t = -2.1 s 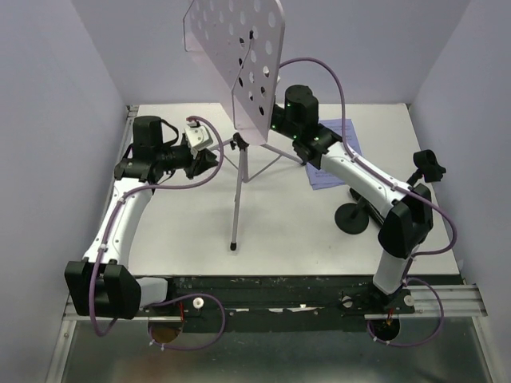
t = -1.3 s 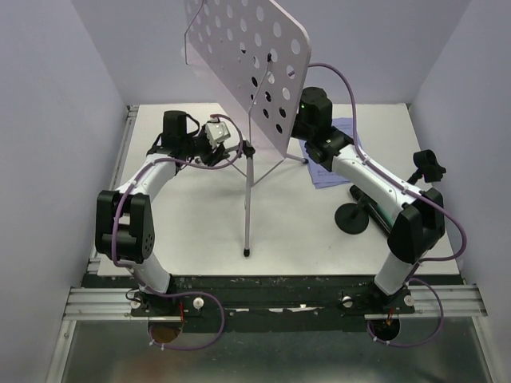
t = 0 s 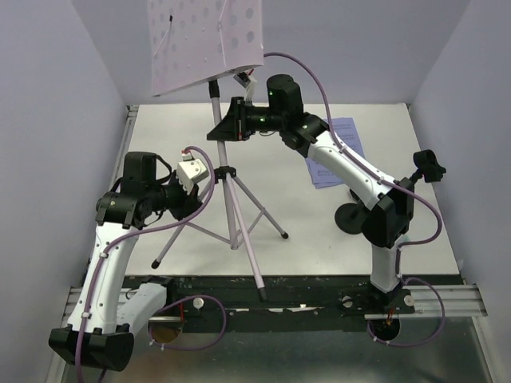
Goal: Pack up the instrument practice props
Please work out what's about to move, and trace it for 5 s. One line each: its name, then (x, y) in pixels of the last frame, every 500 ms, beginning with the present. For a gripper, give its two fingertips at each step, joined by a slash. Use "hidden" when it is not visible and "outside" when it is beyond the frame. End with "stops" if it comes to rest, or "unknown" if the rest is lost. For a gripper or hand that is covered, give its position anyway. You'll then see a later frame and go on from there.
lilac perforated tripod music stand: (219, 126) (222, 127) (230, 135) (235, 140) (239, 142) (241, 141) (243, 139) (241, 138) (240, 142) (240, 143) (239, 146)
robot's left gripper: (205, 203)/(206, 205) (208, 201)/(209, 202) (215, 198)/(216, 199) (222, 201)/(223, 202) (230, 200)/(231, 200) (236, 195)/(237, 195) (243, 191)/(244, 191) (229, 188)/(230, 188) (230, 191)/(231, 191) stops
robot's right gripper: (209, 134)/(212, 134) (215, 136)/(219, 136) (227, 144)/(231, 144) (232, 149)/(236, 150) (236, 151)/(240, 151) (239, 151)/(243, 151) (242, 148)/(247, 148) (237, 149)/(254, 142) (247, 155)/(263, 149) (258, 180)/(268, 175) (262, 181)/(264, 180)

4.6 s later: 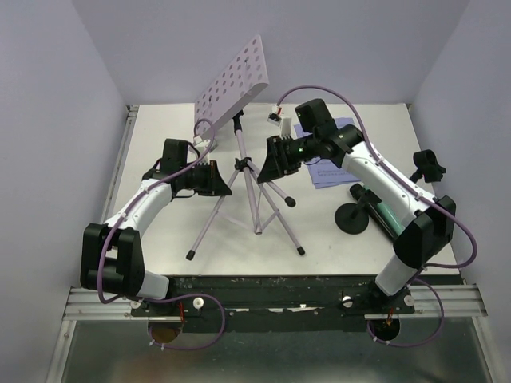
lilac perforated tripod music stand: (240, 144) (239, 147) (238, 154) (238, 162) (239, 168) (242, 170) (244, 169) (244, 167) stops
robot's left gripper: (231, 191)/(232, 191) (232, 193)/(233, 193) (233, 197)/(234, 197) (232, 202)/(233, 202) (234, 205)/(235, 205) (237, 204)/(239, 203) (239, 201)/(241, 201) (223, 205)/(238, 202) (212, 215)/(224, 209) (220, 235)/(228, 230) (240, 238)/(240, 238)
robot's right gripper: (258, 181)/(265, 178) (261, 182)/(263, 182) (253, 187)/(255, 187) (244, 192)/(246, 192) (242, 178)/(243, 177) (234, 185)/(251, 180) (236, 196)/(254, 194) (235, 197)/(255, 199) (241, 186)/(263, 184) (239, 192)/(262, 188) (237, 198)/(258, 194)

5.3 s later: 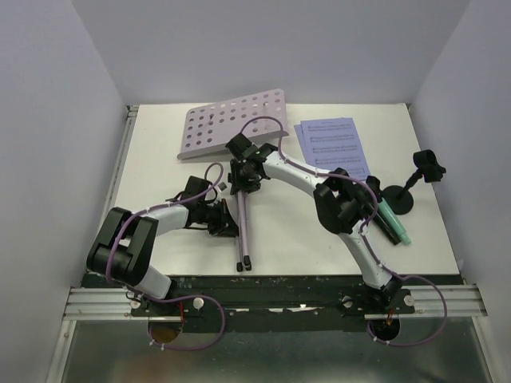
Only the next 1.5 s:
robot's left gripper: (241, 233)/(241, 233) (232, 232)/(232, 232) (215, 206)/(235, 210) (193, 157)/(215, 166)
robot's right gripper: (235, 194)/(246, 193) (228, 195)/(247, 193) (246, 182)/(268, 174) (284, 133)/(311, 119)

